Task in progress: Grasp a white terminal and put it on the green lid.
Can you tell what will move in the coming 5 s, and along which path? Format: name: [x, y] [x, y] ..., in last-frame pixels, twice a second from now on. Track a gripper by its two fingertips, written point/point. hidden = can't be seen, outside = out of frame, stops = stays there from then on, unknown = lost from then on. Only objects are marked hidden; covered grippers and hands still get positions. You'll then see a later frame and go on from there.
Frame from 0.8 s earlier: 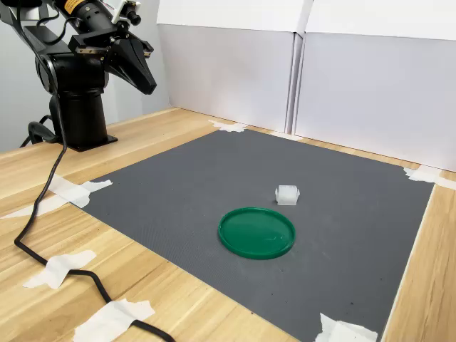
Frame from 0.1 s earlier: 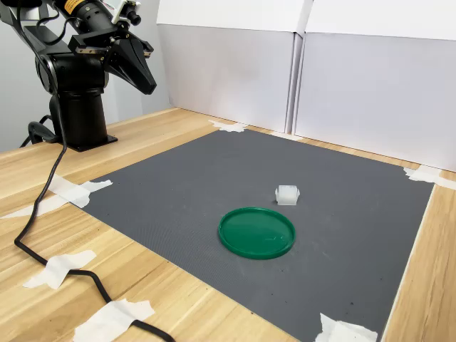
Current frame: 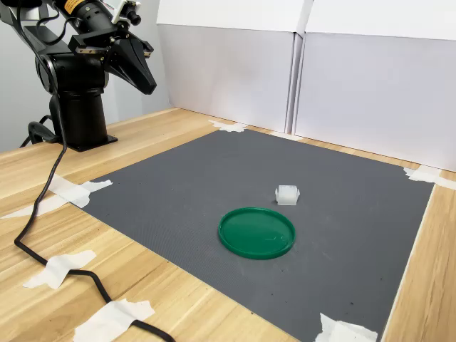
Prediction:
white plastic terminal: [287, 195] [287, 195] [287, 195] [287, 195] [287, 195] [287, 195] [287, 195] [287, 195] [287, 195] [287, 195] [291, 177]
black robot gripper: [150, 91]/[153, 89] [154, 74]/[158, 72] [165, 56]/[168, 53] [193, 52]/[195, 50] [229, 60]/[227, 56] [282, 109]/[267, 100] [306, 152]/[290, 136] [299, 177]/[285, 159] [293, 201]/[279, 180] [289, 208]/[277, 189] [290, 188]/[283, 176]

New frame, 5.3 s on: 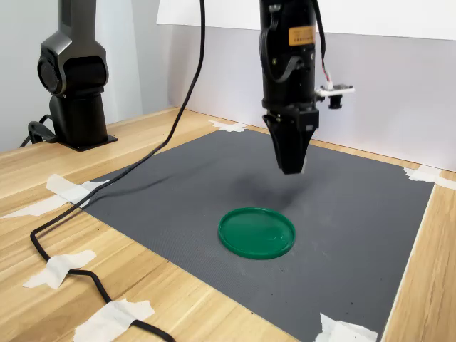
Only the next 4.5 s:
white plastic terminal: [294, 163] [274, 167] [254, 172] [255, 199] [252, 216] [251, 219] stops
black robot gripper: [292, 172]/[288, 166] [271, 177]/[269, 170] [250, 182]/[250, 174] [250, 209]/[251, 200] [249, 226]/[249, 217] [255, 232]/[255, 210] [295, 138]/[290, 120] outside [204, 9]/[208, 6] [168, 51]/[171, 49]

